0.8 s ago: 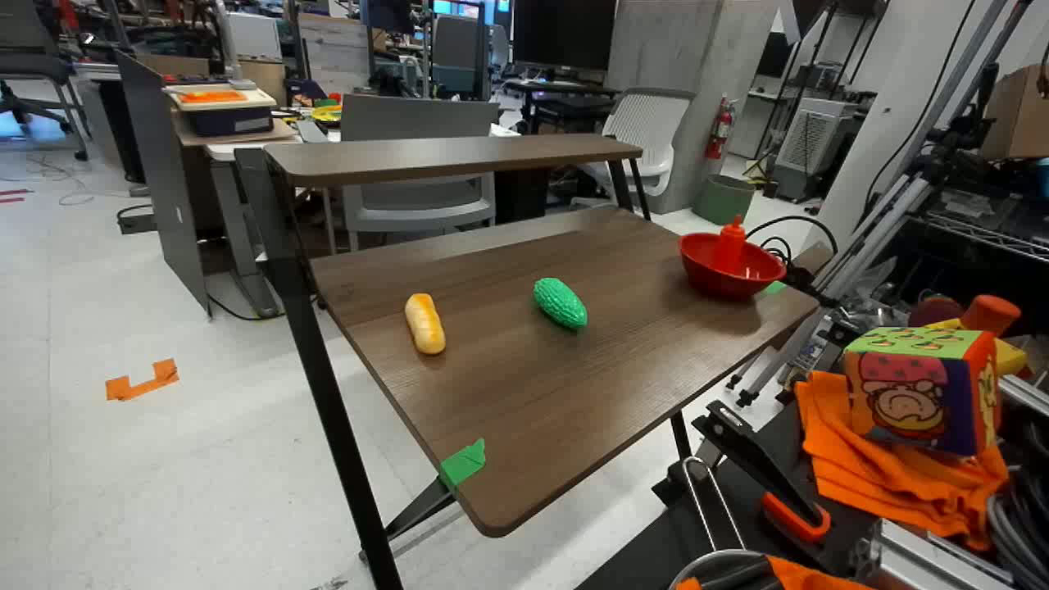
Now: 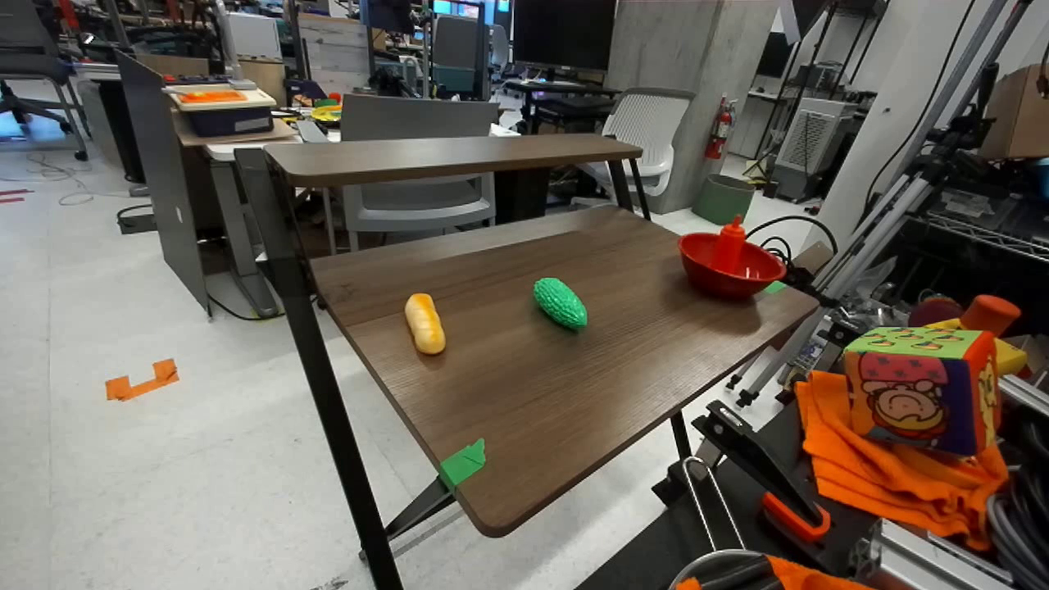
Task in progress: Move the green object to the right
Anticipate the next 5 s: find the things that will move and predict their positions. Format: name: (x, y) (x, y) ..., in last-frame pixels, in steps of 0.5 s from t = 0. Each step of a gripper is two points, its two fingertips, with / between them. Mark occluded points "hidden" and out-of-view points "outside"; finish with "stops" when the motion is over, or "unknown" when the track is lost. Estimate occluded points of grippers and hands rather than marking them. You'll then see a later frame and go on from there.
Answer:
green bumpy toy gourd: (561, 303) (561, 303) (561, 303) (561, 303) (561, 303) (561, 303) (561, 303) (554, 266) (556, 233) (581, 226) (601, 234)
gripper: outside outside (728, 91)/(669, 82) (600, 181)/(539, 194) (563, 246)/(507, 268) (583, 272)/(529, 300) (575, 293)/(533, 316) (569, 295)/(541, 309) (564, 218)/(536, 227) (598, 213)/(573, 220) (610, 235)/(586, 242)

